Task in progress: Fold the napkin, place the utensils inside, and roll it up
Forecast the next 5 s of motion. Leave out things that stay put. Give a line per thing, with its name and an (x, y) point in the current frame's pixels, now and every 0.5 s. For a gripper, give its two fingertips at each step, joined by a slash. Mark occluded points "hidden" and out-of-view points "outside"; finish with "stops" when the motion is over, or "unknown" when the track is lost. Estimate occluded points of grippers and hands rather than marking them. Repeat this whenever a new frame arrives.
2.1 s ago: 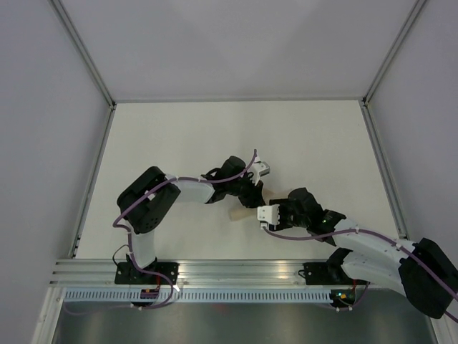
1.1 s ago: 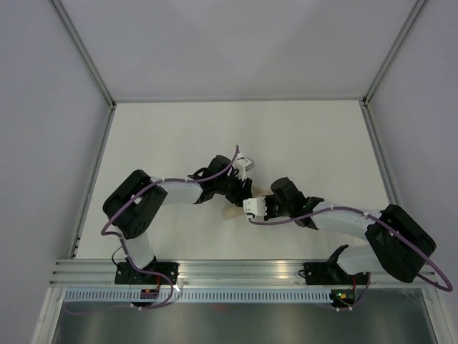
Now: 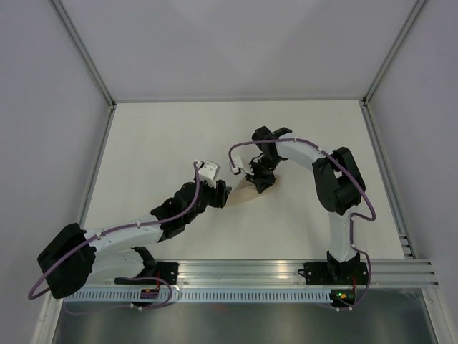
rolled beige napkin: (250, 191) (251, 192) (252, 194) (254, 195) (255, 192) (255, 188) (258, 188) stops
robot's left gripper: (218, 181)/(231, 187) (238, 188)/(249, 199) (247, 188)/(255, 200) (253, 196)/(254, 197) (254, 192)/(255, 194) (256, 189)/(258, 190) (259, 188)/(261, 188) (259, 188)/(267, 187) stops
robot's right gripper: (259, 192)/(259, 192) (259, 192)/(259, 192) (259, 197)/(259, 197) (261, 199)/(260, 197) (262, 180)/(266, 166) (279, 150)/(291, 135) (286, 159)/(299, 144) (289, 173)/(293, 169) (284, 186)/(284, 185) (269, 178)/(269, 178) (267, 175)/(267, 175)

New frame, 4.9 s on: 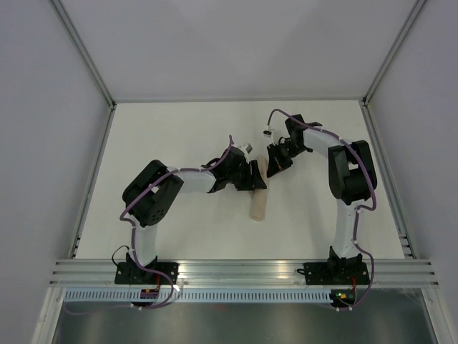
rolled beige napkin: (260, 188) (258, 188) (257, 187) (256, 187) (256, 186) (258, 183) (258, 182) stops
robot's left gripper: (256, 188)/(265, 187) (256, 188)/(260, 188) (257, 188)/(260, 188) (256, 188)/(259, 188) (241, 186)/(252, 187) (257, 181)/(269, 188) (253, 181)/(264, 188) (259, 179)/(271, 187) (260, 179)/(271, 187) (260, 179)/(265, 182) (263, 178)/(263, 178)
robot's right gripper: (267, 176)/(267, 176) (265, 169)/(265, 169) (258, 172)/(258, 172) (256, 174)/(256, 174) (256, 171)/(256, 171) (256, 170)/(256, 170) (257, 170)/(257, 170) (257, 169)/(257, 169) (257, 170)/(257, 170) (257, 169)/(257, 169) (255, 166)/(260, 165)

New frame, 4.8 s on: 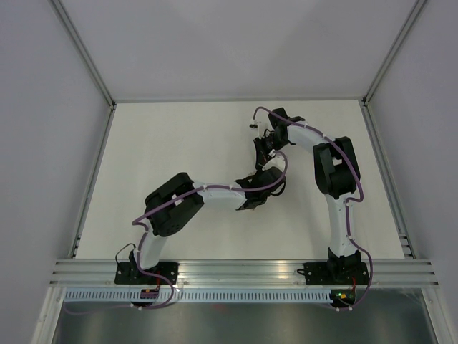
rolled beige napkin: (259, 180) (260, 177) (263, 178) (266, 181) stops
robot's right gripper: (257, 168)/(258, 167) (255, 147)/(268, 143) (270, 140)/(283, 137) (272, 160)/(281, 158) (269, 164)/(278, 161) (272, 170)/(285, 166) (269, 169)/(277, 167) (267, 167)/(273, 165) (263, 166)/(274, 161) (269, 151)/(279, 147) (277, 155)/(283, 153)

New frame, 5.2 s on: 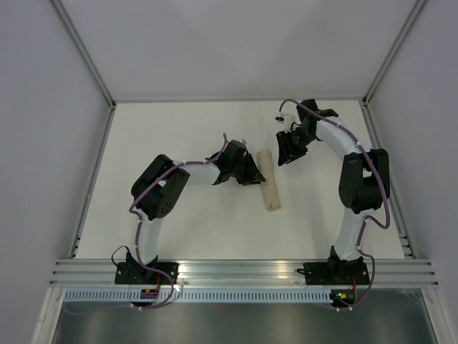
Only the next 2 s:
robot's left gripper: (259, 182)/(263, 180) (256, 182)/(261, 180) (253, 182)/(259, 181) (250, 178)/(257, 176) (245, 170)/(254, 169)
robot's right gripper: (279, 164)/(285, 162) (281, 174)/(286, 172) (280, 175)/(285, 174) (280, 177)/(285, 175) (287, 161)/(296, 158)

